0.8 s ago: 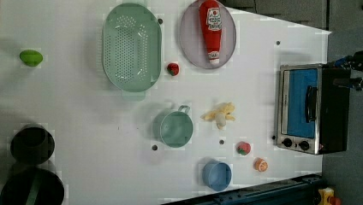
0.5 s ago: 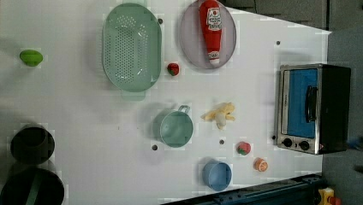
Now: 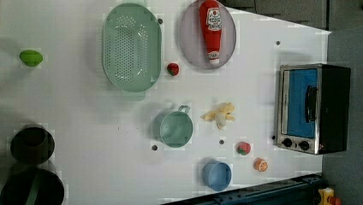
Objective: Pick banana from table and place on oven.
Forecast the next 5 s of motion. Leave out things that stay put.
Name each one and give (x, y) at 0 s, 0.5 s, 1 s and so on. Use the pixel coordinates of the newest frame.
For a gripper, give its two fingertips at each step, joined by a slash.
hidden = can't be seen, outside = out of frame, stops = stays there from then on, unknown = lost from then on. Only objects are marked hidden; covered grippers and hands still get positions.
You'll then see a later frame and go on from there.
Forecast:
peeled toy banana: (220, 115) (220, 115) (220, 115) (220, 115) (220, 115) (221, 115) (247, 109) (277, 102) (309, 97) (346, 97) (358, 100)
black robot gripper: outside (290, 110)/(306, 131) (252, 112)/(270, 128) (234, 111)/(251, 128) (218, 111)/(233, 126) (211, 115)/(224, 121) (237, 109)/(250, 113) (267, 102)/(280, 105) (288, 97)/(301, 100) outside outside

